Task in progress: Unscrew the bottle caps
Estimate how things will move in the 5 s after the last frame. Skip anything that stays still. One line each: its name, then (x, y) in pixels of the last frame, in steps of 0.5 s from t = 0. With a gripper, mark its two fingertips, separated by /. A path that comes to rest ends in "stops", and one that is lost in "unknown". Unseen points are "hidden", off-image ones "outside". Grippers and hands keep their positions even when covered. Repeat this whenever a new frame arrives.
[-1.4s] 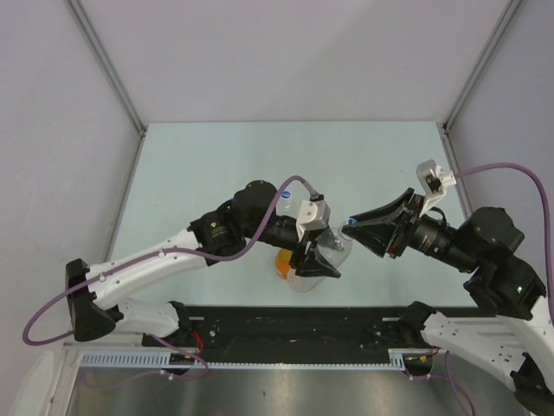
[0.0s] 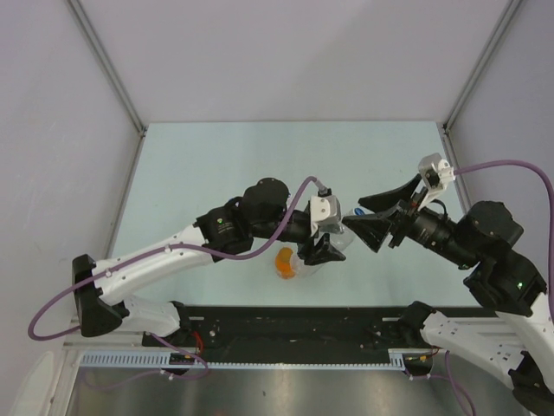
clear plastic bottle: (322, 244) (320, 235) (318, 226) (317, 222) (315, 232) (313, 263) (314, 269) (317, 274) (324, 278) (328, 271) (328, 263)
blue and white bottle cap: (357, 212) (353, 202) (348, 192) (346, 187) (345, 199) (345, 229) (347, 238) (349, 246) (354, 252) (354, 246) (354, 236)
robot's left gripper: (343, 234)/(345, 257) (330, 206)/(341, 228) (330, 206)/(341, 228) (330, 207)/(341, 229) (332, 217)/(340, 240) (341, 259)/(332, 282) (342, 280)/(324, 300) (343, 276)/(327, 297) (352, 286)/(330, 303) (360, 281)/(335, 297) (356, 264)/(337, 283)
robot's right gripper: (342, 216)/(357, 199) (342, 198)/(360, 192) (343, 190)/(360, 188) (342, 188)/(351, 186) (341, 198)/(347, 194) (342, 231)/(344, 221) (344, 250)/(343, 237) (348, 251)/(348, 238) (350, 258)/(348, 243) (353, 258)/(351, 243) (349, 238)/(350, 225)

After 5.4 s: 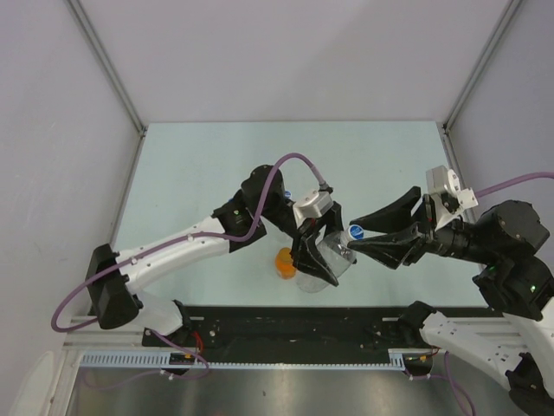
clear plastic bottle: (326, 261) (329, 253) (330, 239) (325, 224) (324, 222) (326, 225) (328, 235) (327, 258) (327, 270) stops
blue and white bottle cap: (355, 232) (360, 222) (359, 208) (354, 192) (353, 190) (353, 192) (356, 202) (360, 228) (363, 246) (364, 251) (364, 251)
robot's left gripper: (355, 262)/(339, 281) (356, 254)/(345, 274) (350, 232)/(349, 253) (337, 212)/(345, 233) (337, 207)/(347, 228) (337, 208)/(347, 229) (344, 219)/(350, 243) (355, 259)/(345, 283) (355, 277)/(338, 297) stops
robot's right gripper: (346, 241)/(348, 223) (344, 241)/(350, 209) (358, 197)/(377, 182) (350, 191)/(370, 186) (346, 191)/(366, 189) (347, 187)/(356, 187) (348, 196)/(355, 193) (348, 231)/(350, 220) (351, 252)/(352, 239) (351, 254)/(351, 241) (352, 259)/(353, 228)

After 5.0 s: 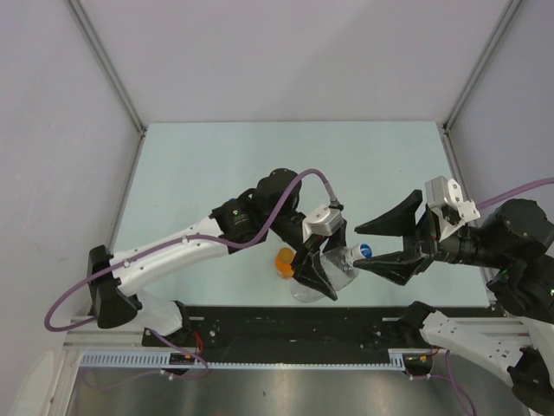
clear plastic bottle: (327, 275) (334, 255) (329, 226) (325, 217) (323, 215) (323, 215) (324, 217) (328, 255) (327, 267) (307, 258) (290, 254)
blue and white bottle cap: (364, 251) (365, 225) (361, 193) (357, 183) (355, 181) (356, 181) (354, 183) (370, 199) (378, 188) hidden hidden
robot's left gripper: (353, 279)/(337, 298) (357, 253)/(351, 276) (346, 213)/(351, 237) (339, 202)/(348, 224) (339, 202)/(348, 224) (339, 202)/(348, 224) (339, 204)/(349, 226) (353, 240)/(350, 265) (352, 270)/(340, 293) (327, 246)/(326, 272) (309, 240)/(312, 265)
robot's right gripper: (352, 259)/(353, 228) (347, 212)/(364, 190) (361, 185)/(382, 178) (349, 184)/(370, 180) (344, 182)/(364, 178) (346, 181)/(360, 178) (344, 180)/(352, 179) (351, 200)/(357, 192) (357, 194)/(364, 186) (377, 174)/(387, 176) (389, 183)/(397, 187)

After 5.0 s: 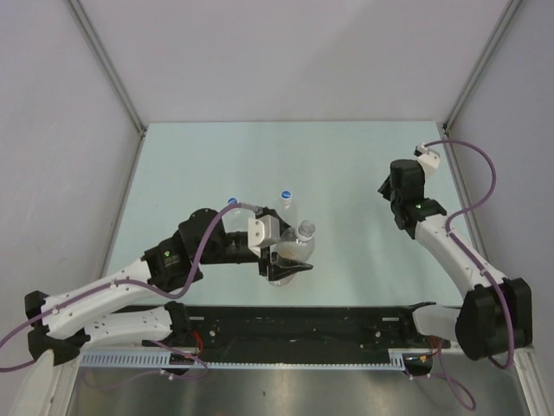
clear plastic bottle: (290, 254) (281, 253) (281, 253) (283, 252) (280, 254) (280, 255) (279, 256) (279, 256) (283, 253) (301, 231) (318, 228)
robot's left gripper: (310, 240)/(313, 265) (299, 237)/(303, 263) (300, 237)/(304, 263) (301, 236)/(305, 262) (299, 237)/(302, 263) (298, 238)/(302, 264) (297, 239)/(301, 265) (297, 239)/(300, 265) (301, 238)/(306, 263) (316, 218)/(323, 242) (337, 217)/(344, 239)
robot's right gripper: (389, 183)/(397, 187) (400, 195)/(407, 200) (401, 180)/(407, 185) (395, 185)/(401, 190) (392, 185)/(398, 190) (391, 186)/(397, 191) (388, 187)/(397, 194) (388, 187)/(399, 196) (401, 153)/(415, 165) (365, 154)/(380, 152) (344, 193)/(356, 183)

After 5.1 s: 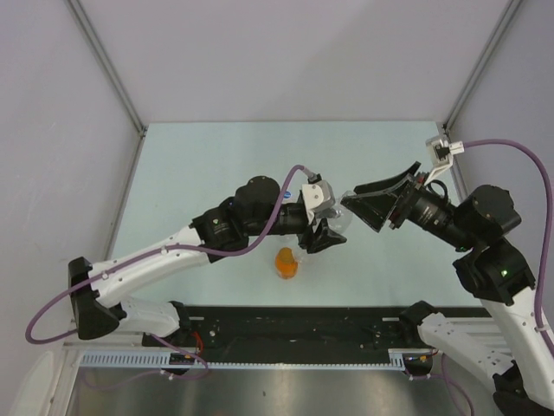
clear plastic bottle: (321, 228) (324, 227) (328, 223) (334, 218) hidden hidden hidden (412, 166) stops
robot's left gripper: (340, 217)/(346, 239) (343, 216)/(349, 239) (341, 216)/(347, 239) (312, 196)/(327, 233) (263, 207)/(279, 246) (259, 215)/(277, 250) (264, 218)/(281, 252) (267, 220)/(284, 254) (268, 220)/(285, 254) (268, 222)/(285, 257) (267, 224)/(283, 258)
robot's right gripper: (342, 197)/(354, 186) (335, 201)/(345, 195) (337, 199)/(344, 195) (353, 176)/(363, 174) (407, 135)/(417, 140) (432, 124)/(441, 130) (436, 138)/(445, 143) (430, 139)/(439, 144) (426, 139)/(434, 144) (419, 140)/(430, 147) (417, 143)/(433, 152)

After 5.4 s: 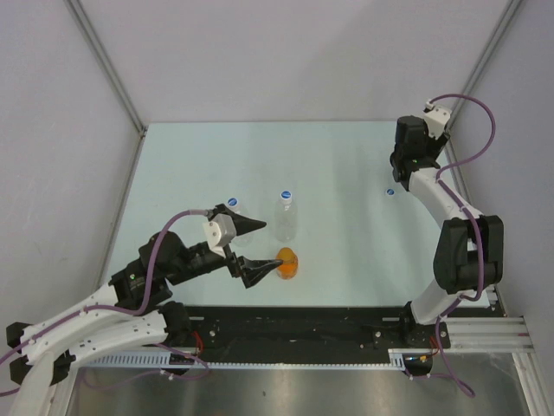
orange bottle: (287, 263) (287, 263) (287, 263) (287, 263) (286, 263) (285, 267) (283, 270) (306, 240) (308, 233) (296, 245) (296, 244)
robot's left gripper: (268, 225)/(284, 259) (267, 225)/(283, 260) (247, 214)/(273, 236) (232, 224)/(260, 238) (227, 227)/(254, 241) (225, 229)/(251, 243) (226, 230)/(253, 244) (236, 217)/(259, 245) (276, 230)/(286, 269) (295, 225)/(304, 264) (297, 222)/(306, 261)
robot's right gripper: (415, 140)/(434, 151) (421, 127)/(447, 143) (331, 153)/(361, 156) (290, 244)/(317, 235) (275, 254)/(302, 246) (276, 256)/(293, 251) (279, 262)/(293, 257) (320, 223)/(332, 223) (323, 217)/(331, 218) (308, 230)/(314, 230) (311, 229)/(316, 228)

